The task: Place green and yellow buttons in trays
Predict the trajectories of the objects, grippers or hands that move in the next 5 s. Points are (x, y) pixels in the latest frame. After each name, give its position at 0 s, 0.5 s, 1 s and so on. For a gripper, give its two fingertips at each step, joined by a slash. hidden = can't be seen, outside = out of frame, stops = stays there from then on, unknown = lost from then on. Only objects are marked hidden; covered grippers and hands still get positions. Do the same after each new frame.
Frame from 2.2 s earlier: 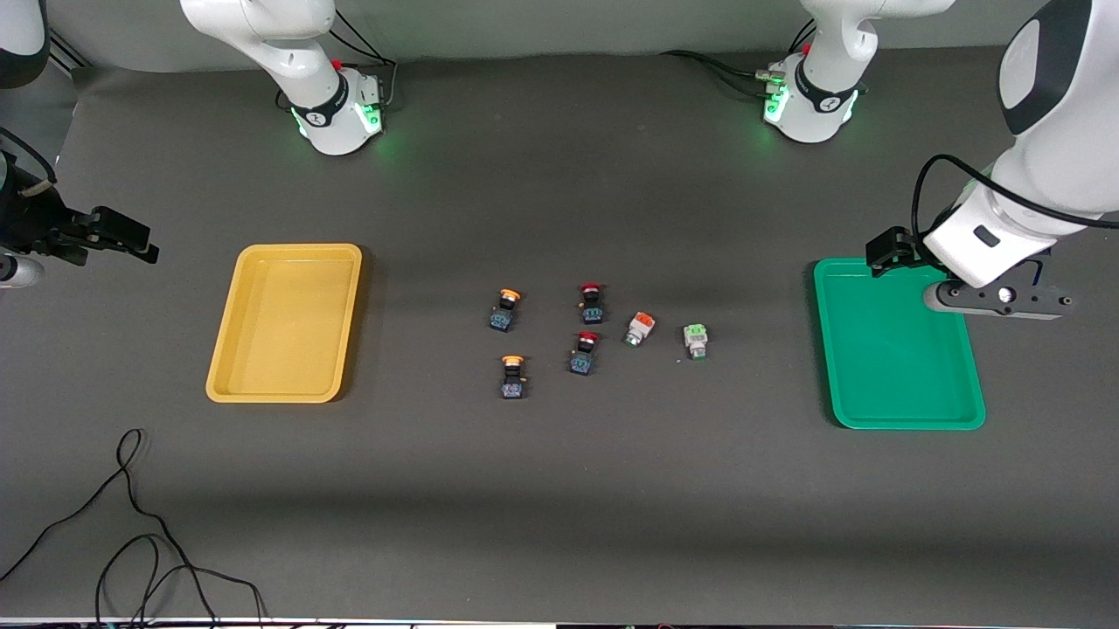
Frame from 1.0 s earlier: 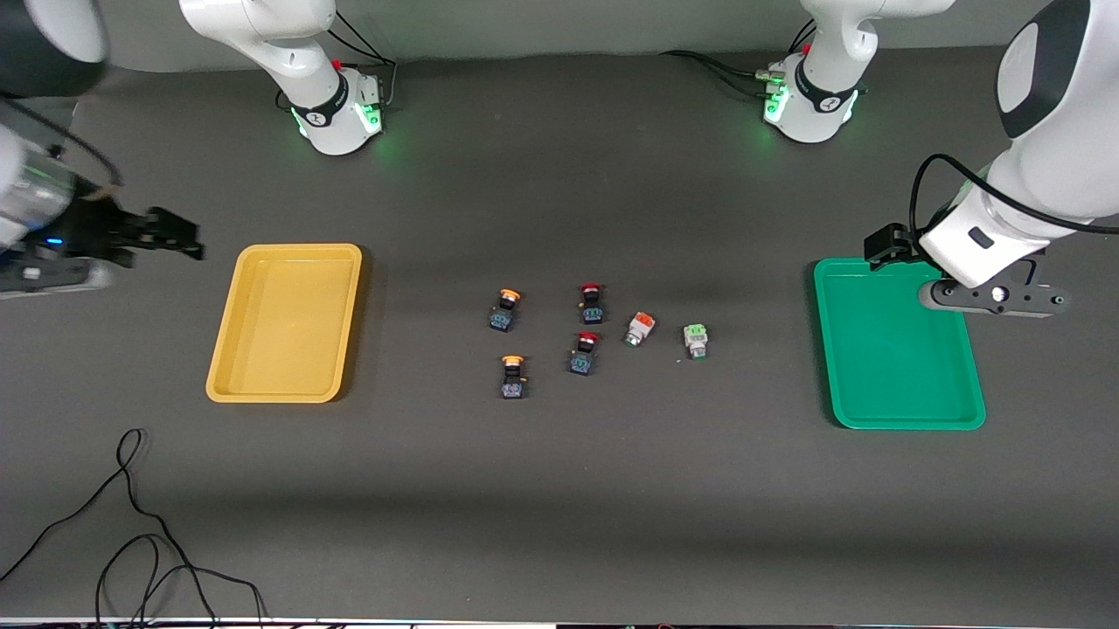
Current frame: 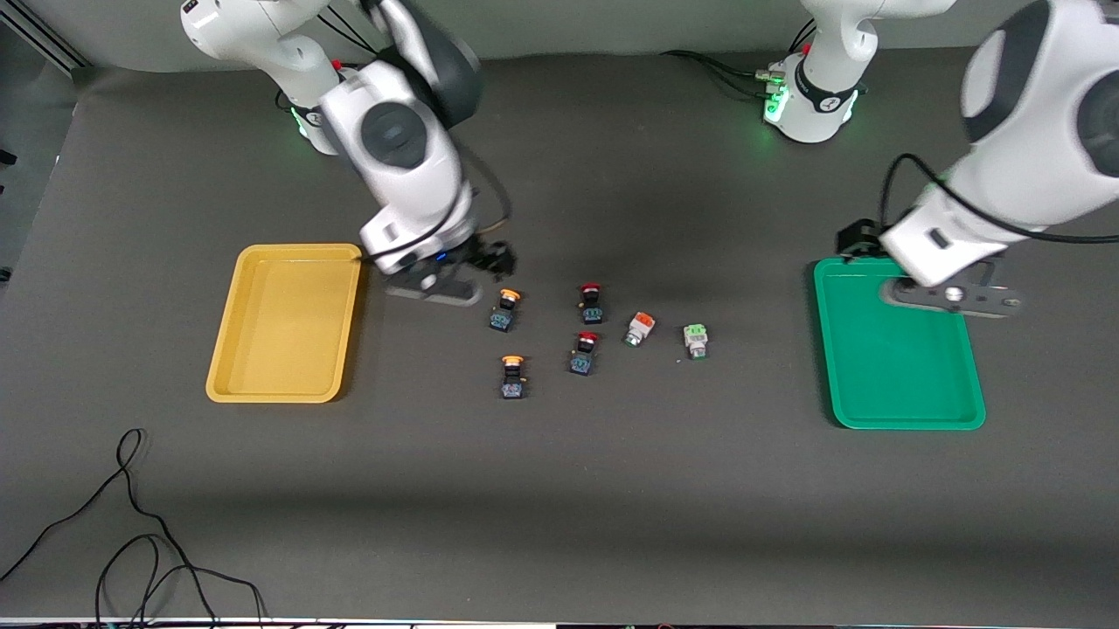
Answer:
yellow-capped black button: (504, 309) (504, 309) (504, 309) (503, 309) (502, 308) (423, 308) (239, 326) (234, 325) (254, 330) stops
green and white button: (696, 341) (696, 341) (696, 341) hidden hidden hidden hidden hidden (914, 312) (913, 323) (912, 333)
robot's left gripper: (850, 259)/(919, 266) (750, 278)/(812, 287) (723, 311)/(777, 316) (678, 314)/(725, 315) (668, 328)/(712, 330) (672, 333)/(714, 333) (682, 339)/(702, 338) (746, 297)/(772, 295) (919, 302)/(949, 302) (973, 331)/(1000, 332) (914, 337)/(936, 339)
robot's right gripper: (440, 270)/(494, 279) (483, 283)/(532, 292) (481, 317)/(523, 324) (493, 327)/(516, 330) (486, 323)/(506, 326) (416, 320)/(440, 320) (234, 346)/(258, 342) (243, 337)/(262, 334) (238, 352)/(270, 345) (206, 381)/(254, 367) (274, 395)/(327, 385)

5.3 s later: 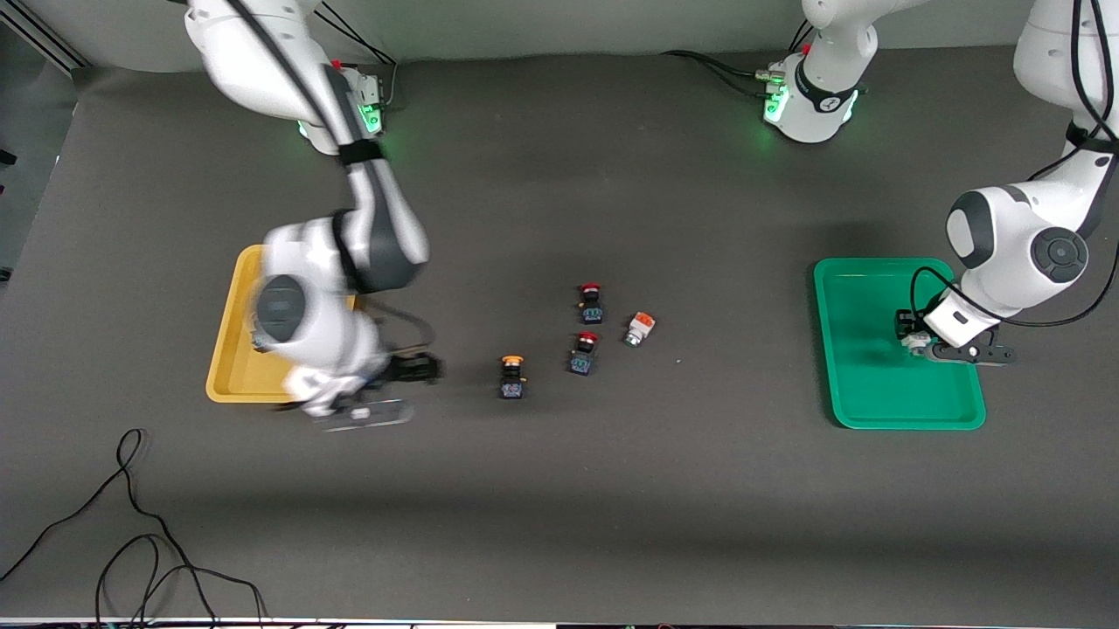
yellow-capped black button: (512, 376) (512, 376) (512, 376) hidden hidden (472, 351) (411, 342) (324, 328) (304, 319) (317, 319) (318, 320)
orange and white button: (640, 327) (640, 327) (640, 327) (640, 327) (640, 327) hidden hidden hidden hidden hidden (900, 304)
robot's left gripper: (902, 335)/(923, 336) (895, 336)/(934, 338) (919, 315)/(975, 321) (872, 295)/(937, 298) (713, 320)/(770, 320) (627, 324)/(675, 324) (614, 324)/(660, 325) (626, 327)/(658, 329) (635, 331)/(654, 332) (694, 313)/(718, 311) (854, 304)/(882, 303)
robot's right gripper: (379, 386)/(430, 380) (474, 380)/(523, 382) (478, 400)/(524, 402) (487, 397)/(527, 399) (500, 397)/(520, 398) (491, 392)/(512, 392) (402, 369)/(426, 367) (288, 354)/(310, 349) (299, 335)/(319, 332) (302, 342)/(334, 335) (269, 353)/(315, 341)

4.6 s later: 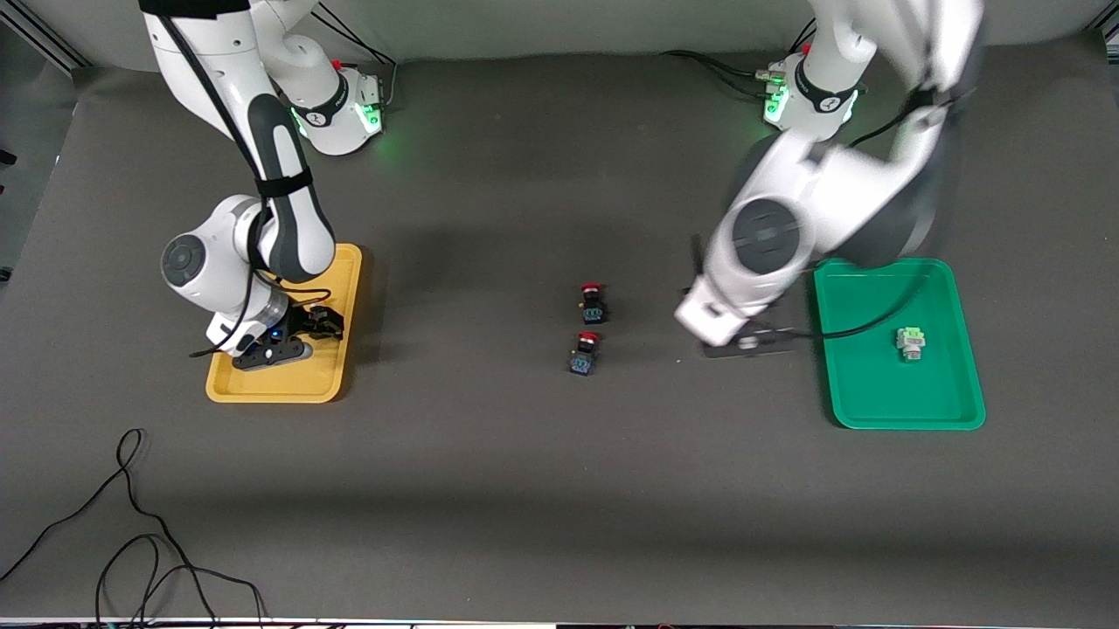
orange and white button: hidden (900, 304) (880, 314) (859, 324) stops
robot's left gripper: (722, 305)/(747, 302) (882, 308)/(910, 307) (862, 335)/(886, 335) (844, 331)/(865, 331) (845, 330)/(865, 330) (847, 334)/(895, 334) (931, 295)/(997, 295) (961, 276)/(1039, 277) (960, 283)/(1037, 286) (949, 282)/(1025, 288) (943, 283)/(1021, 291)
robot's right gripper: (300, 345)/(337, 336) (262, 351)/(309, 338) (214, 327)/(271, 314) (175, 294)/(239, 284) (106, 278)/(168, 275) (92, 273)/(155, 271) stops

